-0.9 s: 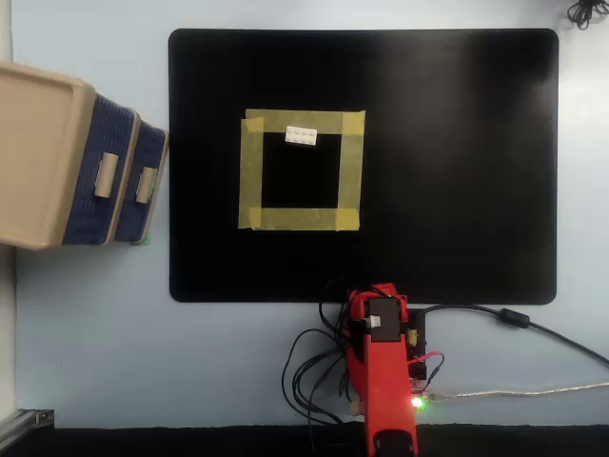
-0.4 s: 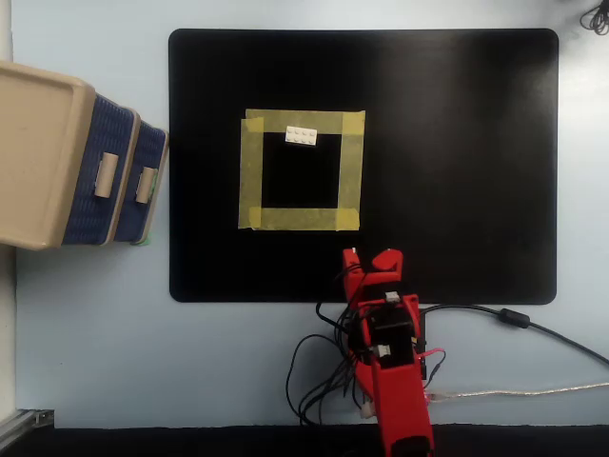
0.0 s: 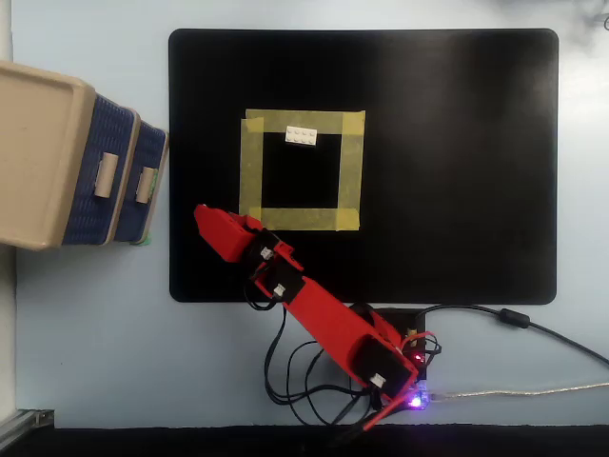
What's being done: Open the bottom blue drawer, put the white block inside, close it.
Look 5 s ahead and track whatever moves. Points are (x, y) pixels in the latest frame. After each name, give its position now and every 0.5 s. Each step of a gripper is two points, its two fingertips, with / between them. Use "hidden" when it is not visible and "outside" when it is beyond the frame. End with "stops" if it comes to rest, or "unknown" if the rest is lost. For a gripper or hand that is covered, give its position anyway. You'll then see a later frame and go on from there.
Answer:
blue drawer with beige handle: (97, 175) (97, 175) (97, 175) (149, 186) (166, 188) stops
red gripper: (199, 206)/(211, 211) (150, 175)/(164, 186) (132, 189)/(143, 193) (188, 199)/(197, 203) (221, 193)/(227, 200) (263, 151)/(267, 168) (308, 100)/(310, 127) (308, 109)/(311, 132) (298, 128)/(303, 145) (296, 124)/(302, 141) (216, 170)/(230, 175)

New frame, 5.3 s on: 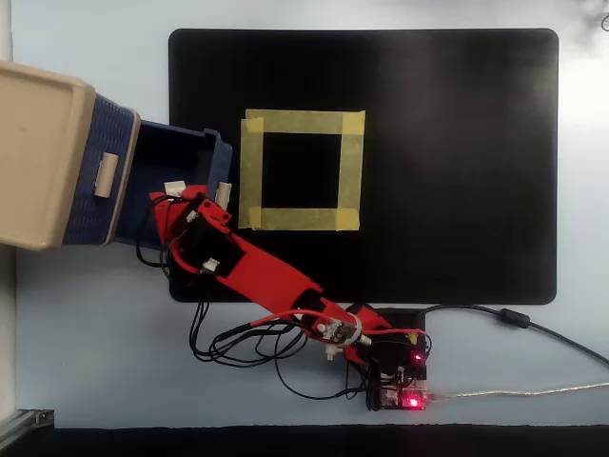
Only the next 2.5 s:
blue drawer with beige handle: (169, 189) (169, 189) (141, 183) (116, 178) (105, 176) (97, 175)
white block: (177, 196) (160, 203) hidden hidden hidden hidden
red gripper: (167, 198)/(187, 195) (184, 198)/(228, 197) (179, 194)/(203, 193) (208, 207)/(214, 207) (296, 248)/(303, 247) (366, 281)/(374, 280)

